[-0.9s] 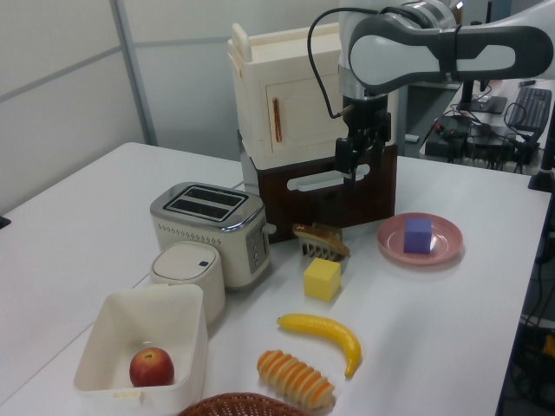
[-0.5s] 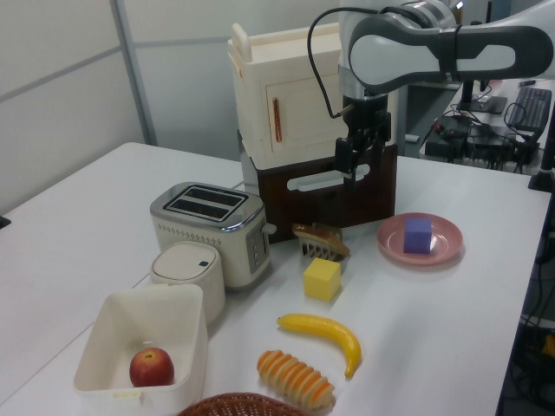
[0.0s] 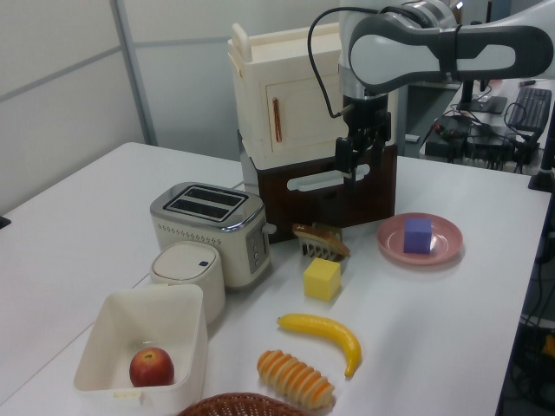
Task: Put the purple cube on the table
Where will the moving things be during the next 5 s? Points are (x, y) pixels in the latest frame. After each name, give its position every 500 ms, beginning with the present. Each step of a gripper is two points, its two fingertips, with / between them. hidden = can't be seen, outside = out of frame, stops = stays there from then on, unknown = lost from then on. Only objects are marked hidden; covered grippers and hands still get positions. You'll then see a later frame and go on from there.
gripper: (376, 166)/(351, 186) (377, 165)/(353, 185) (427, 158)/(398, 174) (426, 187)/(397, 201) (427, 201)/(399, 216) (443, 201)/(412, 211) (441, 203)/(406, 208) (433, 218)/(396, 219) (426, 227)/(389, 229) (426, 218)/(389, 219) (430, 222)/(393, 223)

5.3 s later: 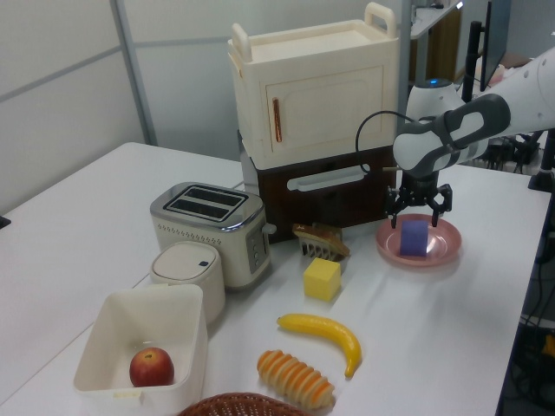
purple cube: (414, 237) (414, 237) (414, 237) (413, 228) (395, 213) (356, 232) (345, 258) (351, 268) (360, 272) (373, 281) (388, 293)
gripper: (433, 225)/(396, 226) (433, 230)/(396, 232) (428, 233)/(401, 235) (425, 232)/(403, 234) (411, 202)/(389, 204) (363, 220)/(342, 226) (349, 258)/(329, 267) (359, 260)/(339, 270) (370, 266)/(349, 275) (375, 252)/(341, 270) (348, 206)/(313, 224)

